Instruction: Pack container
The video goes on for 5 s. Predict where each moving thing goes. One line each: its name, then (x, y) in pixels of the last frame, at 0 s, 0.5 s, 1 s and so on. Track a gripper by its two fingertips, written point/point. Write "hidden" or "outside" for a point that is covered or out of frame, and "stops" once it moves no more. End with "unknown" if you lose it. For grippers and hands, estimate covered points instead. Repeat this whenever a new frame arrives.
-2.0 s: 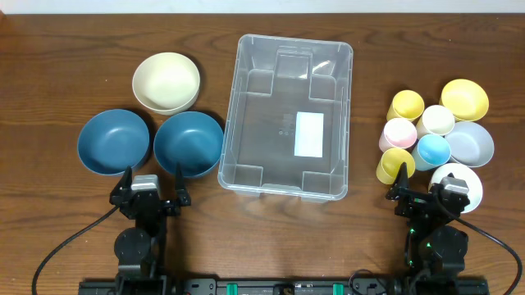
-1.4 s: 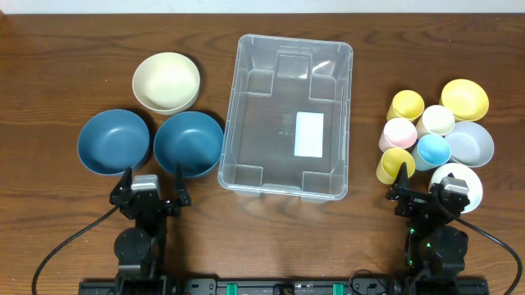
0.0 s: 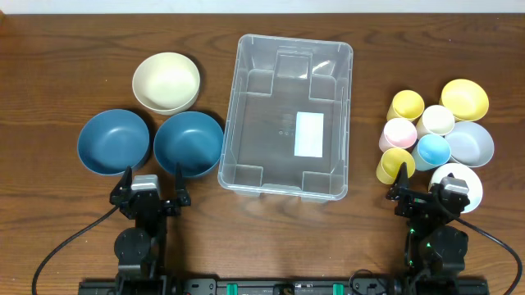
robot's left gripper: (131, 168)/(176, 165) (131, 168)/(176, 165) (131, 168)/(176, 165) (131, 168)/(176, 165) (131, 168)/(176, 165) (131, 168)/(176, 165) (131, 168)/(176, 165) (131, 167)/(176, 164) (83, 153)/(136, 141) (63, 129)/(114, 110) (64, 179)/(90, 144)

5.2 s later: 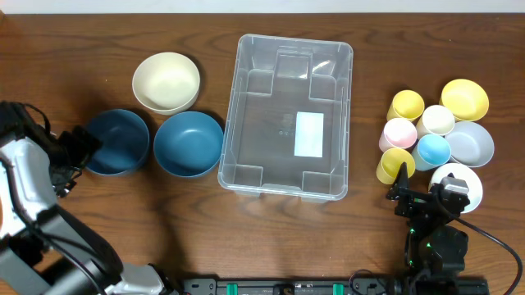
dark blue bowl: (114, 142) (114, 142) (114, 142) (112, 142) (95, 102) (190, 58) (273, 58) (295, 79) (289, 96) stops
robot's left gripper: (75, 180)/(99, 147) (88, 177)/(102, 158) (88, 176)/(98, 163) (91, 169)/(91, 168) (51, 135)/(52, 134) (171, 52)/(172, 52) (260, 56)/(260, 56) (261, 73)/(263, 73) (243, 66)/(260, 67) (122, 123)/(153, 109) (145, 159)/(168, 143)

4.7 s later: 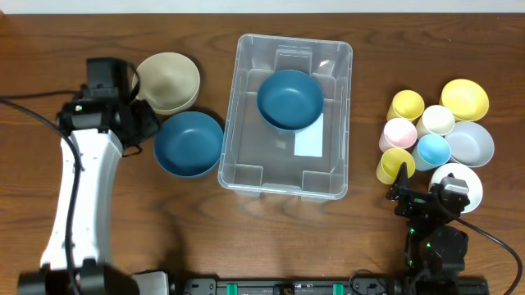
dark blue bowl: (189, 144) (189, 144) (181, 134) (184, 94) (246, 58) (271, 82) (288, 97) stops
cream bowl: (166, 84) (166, 84) (165, 82) hidden (165, 82) (165, 82) (165, 82) (165, 82) (165, 82) (160, 77) (218, 60)
robot's left gripper: (122, 141)/(151, 124) (156, 166)/(172, 154) (150, 167)/(150, 167) (142, 116)/(143, 115) (228, 54)/(229, 54) (256, 87)/(270, 87) (201, 63)/(224, 59) (111, 81)/(133, 63) (142, 113)/(159, 97) (144, 105)/(145, 104) (170, 62)/(170, 61)

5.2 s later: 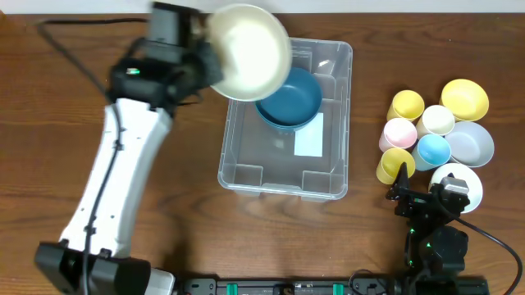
cream bowl: (247, 52) (282, 78) (288, 91) (288, 91) (288, 91) (294, 94) stops
robot's left gripper: (212, 65)/(212, 65) (239, 78)/(254, 75) (191, 65)/(215, 57) (160, 81)/(175, 73) (240, 85)/(257, 83) (261, 98)/(265, 97) (232, 79)/(256, 78) (76, 93)/(120, 68) (28, 117)/(69, 85) stops

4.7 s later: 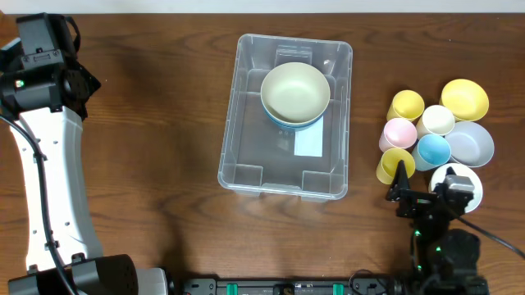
robot's right gripper: (402, 162)/(448, 170) (395, 157)/(442, 165) (375, 161)/(415, 161) (383, 167)/(415, 172) (408, 158)/(448, 178) (402, 163)/(430, 181) (399, 167)/(422, 182) (401, 165)/(415, 174) (403, 167)/(413, 174) (403, 167)/(413, 174) (405, 170)/(409, 173)

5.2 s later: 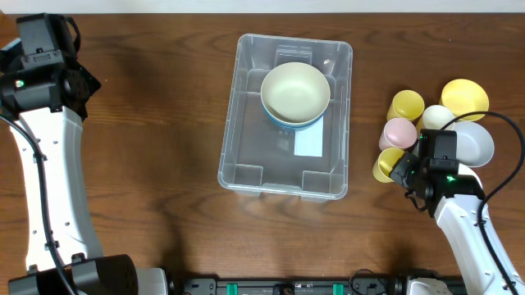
yellow cup: (390, 165) (399, 163) (358, 120) (262, 135) (250, 151) (247, 159) stops
robot's right gripper: (406, 172)/(406, 172) (420, 166)/(420, 166) (374, 116)/(374, 116) (275, 126)/(275, 126) (262, 142)/(262, 142) (253, 156)/(262, 150) (252, 153)/(270, 141) (376, 106)/(406, 108) (459, 119)/(488, 134) (448, 130)/(474, 144) (434, 151)/(454, 162)

